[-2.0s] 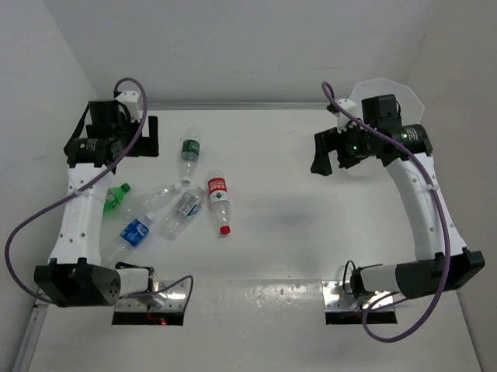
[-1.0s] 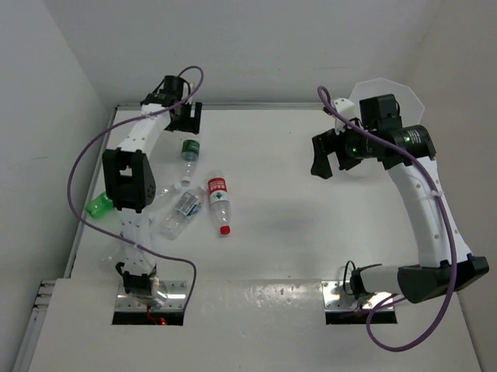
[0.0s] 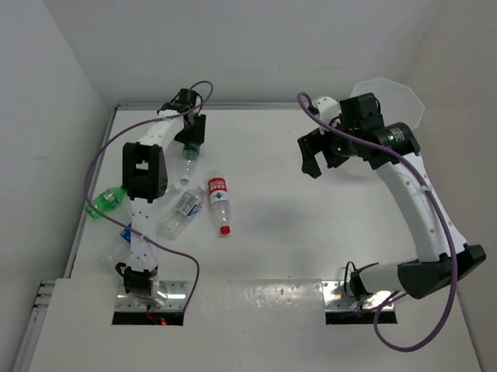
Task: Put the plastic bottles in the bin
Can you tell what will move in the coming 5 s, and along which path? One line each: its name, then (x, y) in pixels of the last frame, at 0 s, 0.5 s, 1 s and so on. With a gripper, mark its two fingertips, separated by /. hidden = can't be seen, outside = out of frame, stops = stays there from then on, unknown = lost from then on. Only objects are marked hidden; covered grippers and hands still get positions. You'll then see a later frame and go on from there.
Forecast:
clear bottle with dark green label: (190, 154) (195, 134) (200, 109) (210, 122) (228, 150) (235, 155) (243, 159) (257, 150) hidden (390, 94) (369, 110)
robot's left gripper: (185, 143)/(200, 144) (177, 113)/(187, 109) (201, 84)/(202, 79) (211, 117)/(212, 105) (232, 145)/(233, 131) (242, 152)/(244, 139) (243, 159)/(248, 138) (164, 94)/(167, 77) (186, 104)/(200, 101) (193, 126)/(210, 132) (188, 137)/(206, 145)
robot's right gripper: (304, 169)/(329, 152) (295, 156)/(322, 138) (260, 127)/(283, 110) (247, 172)/(255, 142) (225, 177)/(229, 151) (225, 182)/(222, 158) (220, 175)/(219, 159) (266, 92)/(285, 70) (423, 44)/(448, 49) (381, 74)/(400, 79) (363, 81)/(388, 87)

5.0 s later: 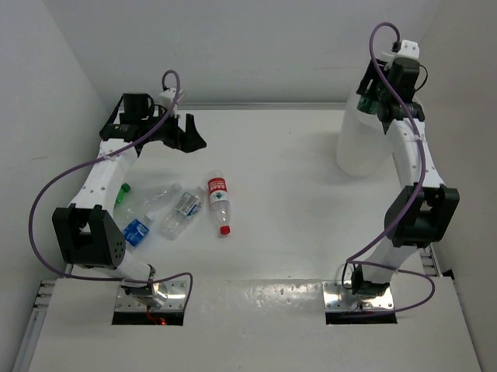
clear bottle with dark green label: (368, 109) (376, 137) (377, 137) (377, 137) (377, 137) (377, 137) hidden hidden (377, 137) stops
bottle with red label and cap: (219, 202) (219, 202) (219, 202) (219, 202) (220, 200) (247, 123) (263, 117) (277, 131) (332, 106) (399, 91) (390, 110)
robot's left gripper: (188, 136)/(207, 144) (196, 146)/(208, 165) (213, 172)/(200, 194) (224, 190)/(205, 206) (227, 200)/(216, 207) (259, 117)/(261, 132) (274, 118)/(275, 125) (290, 132)/(289, 141) (263, 108)/(270, 120) (203, 87)/(223, 98) (177, 135)/(199, 148)
robot's right gripper: (364, 82)/(385, 86) (375, 57)/(407, 64) (342, 99)/(371, 96) (341, 110)/(370, 110) (344, 114)/(374, 113) (323, 113)/(350, 106) (269, 101)/(285, 89) (258, 100)/(268, 93) (304, 77)/(313, 74) (416, 42)/(432, 42) (399, 61)/(432, 64)

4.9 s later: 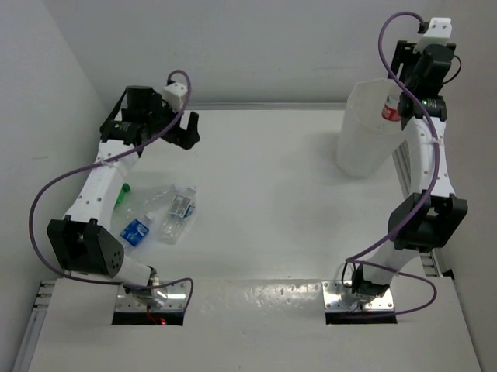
bottle with red label and cap: (393, 105) (374, 142) hidden hidden hidden hidden (372, 143) (372, 143) (372, 143) (372, 143) hidden
clear bottle with blue-white label: (178, 215) (178, 215) (180, 215) (210, 162) (248, 159) (258, 151) (336, 98) (383, 93) (378, 121) stops
clear unlabelled bottle: (151, 202) (151, 202) (151, 202) (151, 202) (151, 202) (151, 202) (151, 202) (151, 202) (151, 201) (152, 199) (202, 112)
robot's left gripper: (177, 125)/(200, 137) (170, 197)/(193, 206) (173, 214)/(195, 220) (208, 166)/(219, 169) (255, 157)/(255, 165) (262, 156)/(262, 168) (212, 118)/(227, 125) (170, 132)/(194, 137) (155, 179)/(177, 191) (156, 190)/(167, 198) (202, 101)/(212, 106)
robot's right gripper: (400, 60)/(431, 62) (380, 80)/(415, 85) (358, 100)/(391, 102) (319, 120)/(344, 117) (258, 129)/(272, 119) (250, 126)/(255, 122) (350, 56)/(359, 56) (414, 49)/(426, 50) (386, 69)/(417, 71) (356, 76)/(387, 71) (312, 95)/(334, 86)

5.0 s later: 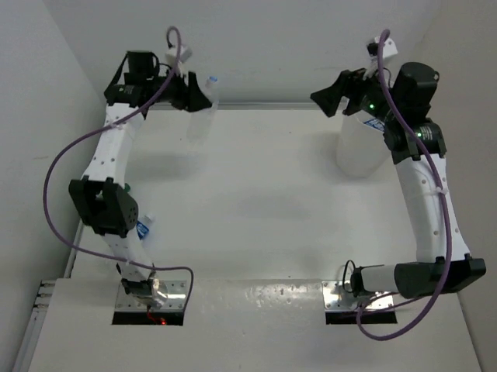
clear unlabelled bottle: (203, 111) (234, 101) (242, 93) (248, 104) (258, 107) (375, 82) (386, 90) (381, 100) stops
green plastic bottle: (106, 202) hidden hidden hidden (106, 202) (106, 202) (106, 202) (106, 202) (108, 199) (118, 170) (171, 98)
robot's left gripper: (202, 101)/(212, 105) (245, 84)/(246, 85) (248, 78)/(249, 78) (255, 84)/(254, 85) (235, 73)/(235, 74) (174, 73)/(194, 76) (131, 110)/(160, 115) (102, 161)/(125, 173) (98, 186)/(118, 199) (111, 194)/(125, 202) (162, 79)/(171, 81)
robot's right gripper: (312, 95)/(334, 86) (239, 130)/(256, 107) (229, 126)/(248, 103) (231, 102)/(253, 87) (235, 104)/(249, 94) (361, 48)/(384, 44) (378, 62)/(408, 61) (375, 54)/(411, 56) (367, 64)/(402, 64) (356, 67)/(390, 67) (259, 112)/(283, 94)

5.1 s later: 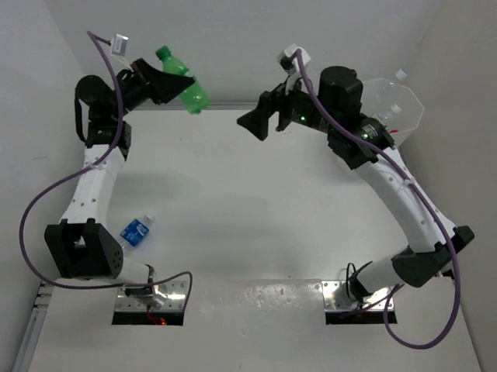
green plastic bottle: (184, 81) (202, 80) (214, 83) (237, 81) (367, 53) (398, 79) (367, 113) stops
bottle with blue label: (128, 239) (128, 239) (128, 239) (128, 239) (128, 239) (128, 239) (128, 239) (128, 239) (131, 227) (170, 103) (221, 94)
robot's left gripper: (185, 77)/(191, 77) (210, 77)/(212, 75) (222, 84)/(224, 84) (213, 75)/(216, 76) (119, 81)/(145, 83) (122, 144)/(145, 158) (121, 194)/(140, 210) (122, 221)/(140, 236) (132, 229)/(141, 235) (171, 92)/(183, 99) (226, 86)/(227, 88)
robot's right gripper: (239, 119)/(261, 99) (201, 129)/(225, 105) (204, 107)/(234, 86) (216, 110)/(234, 96) (369, 70)/(392, 68) (382, 92)/(401, 93) (366, 104)/(396, 104) (360, 95)/(392, 93) (355, 94)/(387, 91) (287, 101)/(314, 85) (220, 129)/(241, 104)

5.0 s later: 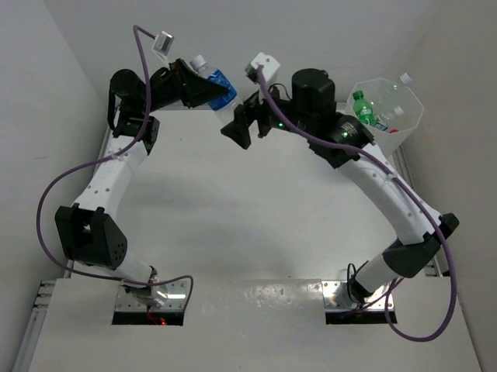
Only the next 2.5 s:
bottle with blue label: (221, 95) (235, 93) (372, 67) (410, 77) (395, 97) (384, 105)
robot's left gripper: (226, 86)/(227, 87) (230, 85)/(231, 88) (190, 66)/(197, 67) (195, 82)/(203, 83) (186, 90)/(197, 89) (137, 101)/(164, 104)
robot's right gripper: (222, 129)/(243, 103) (223, 119)/(234, 108) (368, 76)/(387, 73) (390, 93)/(405, 93) (377, 96)/(408, 96) (381, 94)/(416, 95)

